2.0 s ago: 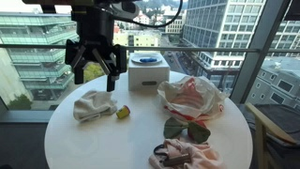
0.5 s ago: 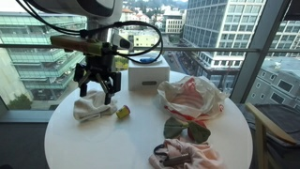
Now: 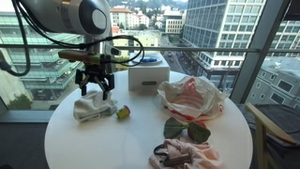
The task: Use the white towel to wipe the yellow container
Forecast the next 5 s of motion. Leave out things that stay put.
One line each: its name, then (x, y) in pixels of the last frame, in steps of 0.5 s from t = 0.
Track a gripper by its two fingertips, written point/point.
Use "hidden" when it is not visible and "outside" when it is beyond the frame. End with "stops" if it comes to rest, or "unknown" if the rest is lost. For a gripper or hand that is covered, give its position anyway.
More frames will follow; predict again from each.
white towel: (94, 106) (94, 106) (95, 106) (96, 107) (97, 108) (105, 99) (112, 91) (118, 93) (125, 111) (125, 115) (126, 118)
gripper: (105, 99)/(85, 96) (108, 107)/(91, 103) (110, 110)/(93, 107) (107, 113)/(100, 112) (102, 107)/(101, 107) (107, 89)/(106, 89) (116, 74)/(116, 73) (123, 77)/(122, 76) (138, 100)/(135, 99) (137, 103)/(125, 97) (127, 108)/(114, 100)

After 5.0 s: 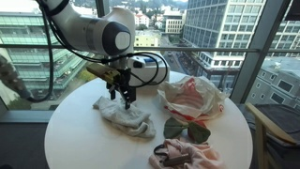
white towel: (126, 118) (126, 118) (126, 118) (119, 115) (123, 116) (122, 110) (115, 86) (102, 43) (90, 31) (87, 42) (104, 74)
gripper: (127, 108)/(114, 100) (131, 113)/(119, 104) (129, 120)/(120, 114) (121, 117)/(115, 113) (126, 118)/(119, 114) (124, 111)/(117, 107) (119, 75)/(110, 75) (102, 26)/(93, 29) outside (96, 23)/(83, 25) (115, 60)/(104, 59)

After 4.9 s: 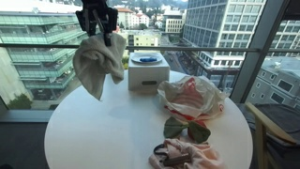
white towel: (99, 61) (115, 105) (118, 123) (118, 125) (118, 125) (118, 125) (118, 125) (118, 126) (117, 126) (116, 126) (117, 123)
gripper: (109, 46)/(97, 46) (122, 98)/(111, 96) (123, 118)/(113, 115) (126, 116)/(109, 112) (126, 117)/(107, 118) (131, 102)/(114, 111) (133, 106)/(118, 115) (127, 114)/(121, 117) (119, 119)/(117, 119) (124, 114)/(122, 115) (120, 108)/(119, 109)

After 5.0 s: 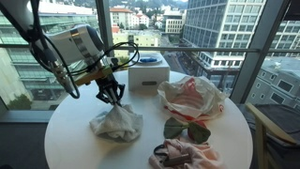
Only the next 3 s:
white towel: (117, 123) (120, 82) (109, 49) (106, 61) (107, 95) (105, 109) (106, 112)
yellow container with pink lid: hidden (106, 133) (120, 128) (114, 129) (110, 132) (119, 128) (109, 131)
gripper: (120, 108)/(119, 109) (121, 64)/(119, 65) (106, 20)/(104, 21) (106, 40)/(104, 41) (105, 81)/(103, 81) (100, 94)/(95, 95) (105, 80)/(88, 82)

